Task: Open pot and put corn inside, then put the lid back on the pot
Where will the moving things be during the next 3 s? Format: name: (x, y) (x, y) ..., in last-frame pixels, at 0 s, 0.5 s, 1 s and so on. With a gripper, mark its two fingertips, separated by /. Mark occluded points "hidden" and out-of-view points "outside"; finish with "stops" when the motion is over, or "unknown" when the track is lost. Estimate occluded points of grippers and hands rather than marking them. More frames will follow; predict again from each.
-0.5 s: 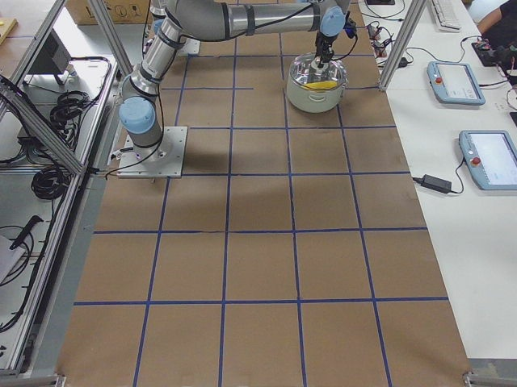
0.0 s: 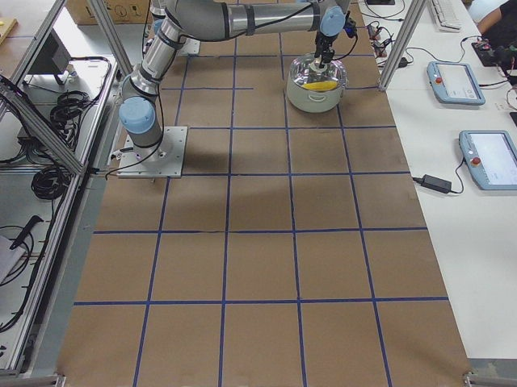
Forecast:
robot's right gripper: (316, 58)/(321, 68) (317, 57)/(321, 68) (318, 56)/(323, 67) (317, 52)/(323, 66) (306, 40)/(311, 54) (290, 47)/(293, 62) (288, 52)/(291, 68)

